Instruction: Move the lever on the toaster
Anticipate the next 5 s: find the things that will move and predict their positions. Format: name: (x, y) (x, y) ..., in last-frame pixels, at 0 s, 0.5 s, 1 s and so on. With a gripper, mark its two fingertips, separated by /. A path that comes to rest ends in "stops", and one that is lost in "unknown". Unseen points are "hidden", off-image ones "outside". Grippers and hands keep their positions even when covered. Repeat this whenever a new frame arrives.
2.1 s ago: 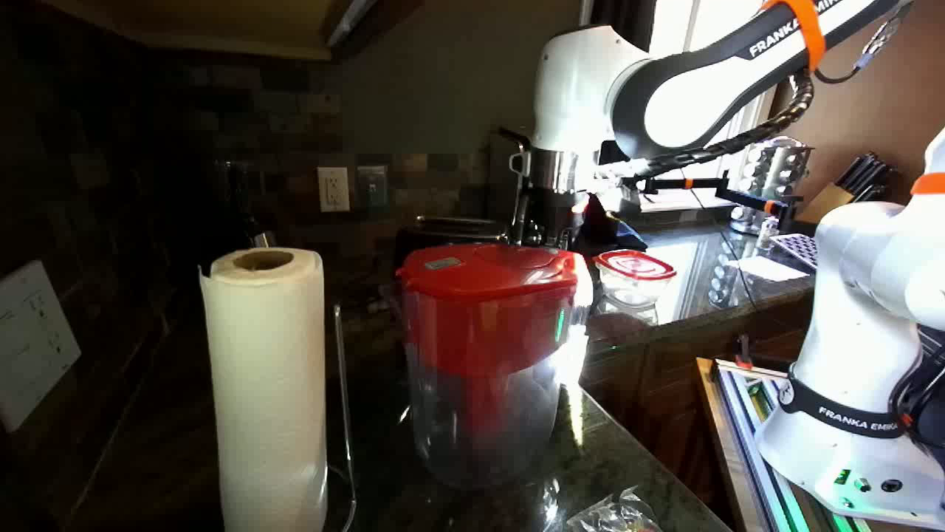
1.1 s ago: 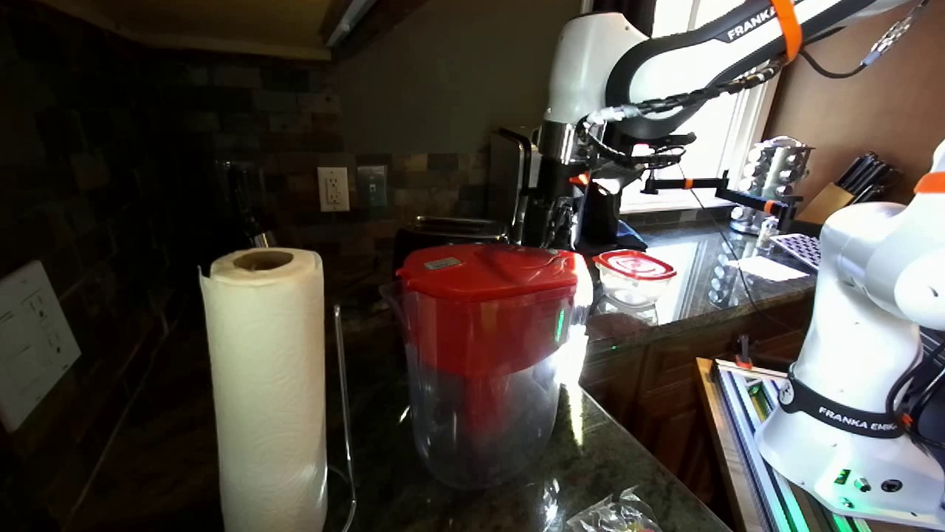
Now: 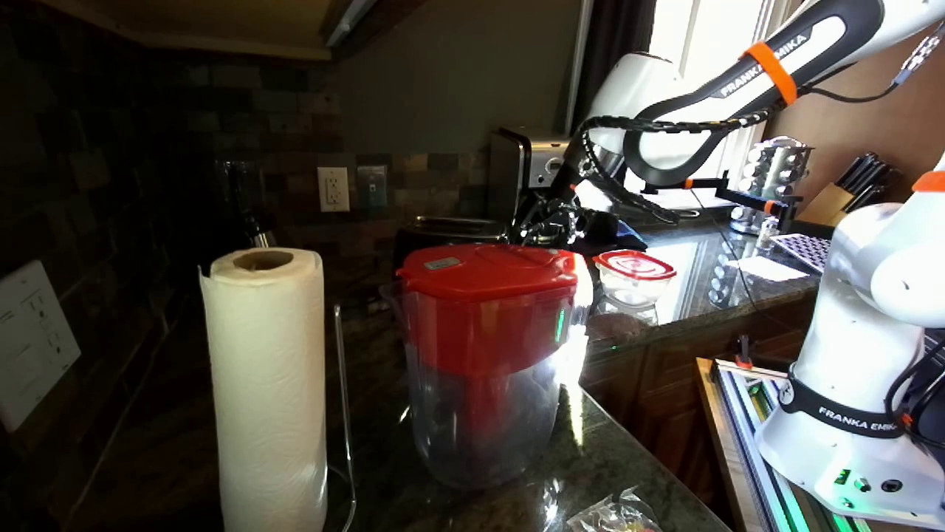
gripper: (556, 249)/(521, 245) (548, 255)/(512, 244) (552, 260)/(517, 245) (552, 265)/(520, 247) (557, 266)/(526, 247) (562, 274)/(532, 253) (563, 275)/(533, 252) (556, 276)/(527, 250) (552, 269)/(524, 242) (550, 265)/(523, 237) (540, 262)/(522, 244)

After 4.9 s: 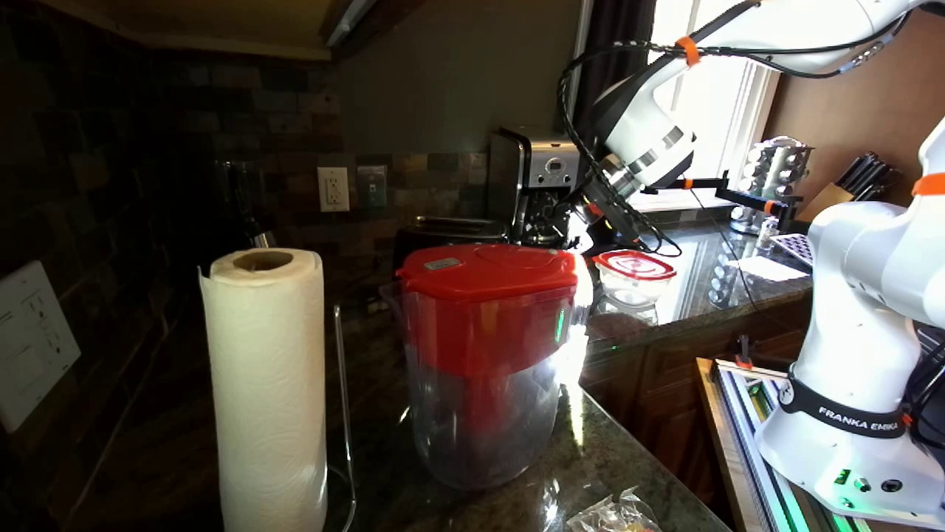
gripper: (544, 263)/(522, 241) (537, 265)/(520, 248) (535, 266)/(516, 248) (526, 263)/(511, 248) (520, 261)/(512, 253) (520, 261)/(512, 253) (520, 262)/(513, 254) (522, 274)/(514, 267) stops

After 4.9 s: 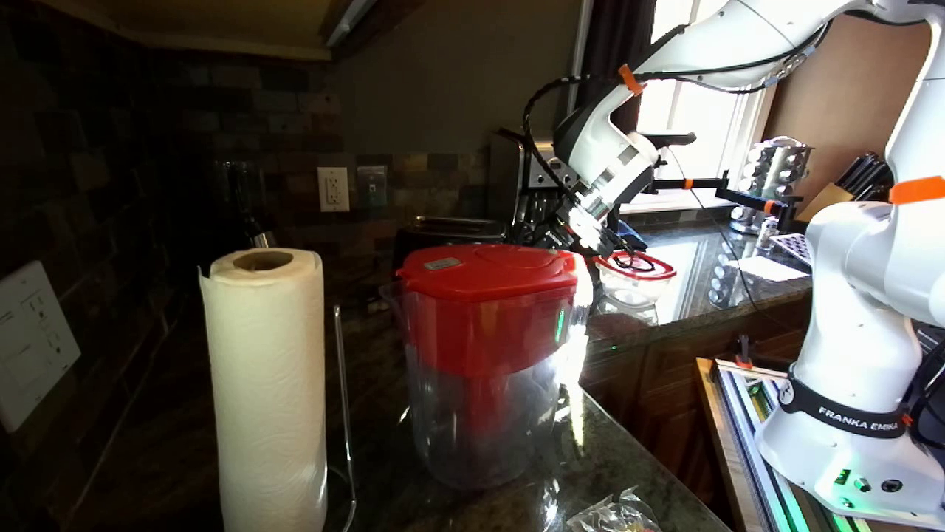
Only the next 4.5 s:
gripper: (520, 278)/(512, 271) (520, 276)/(512, 270) (521, 266)/(513, 259) (522, 256)/(514, 248) (525, 257)/(510, 243) (543, 265)/(513, 243) (548, 270)/(516, 254) (562, 256)/(531, 251) (584, 234)/(553, 234) (595, 227)/(567, 231)

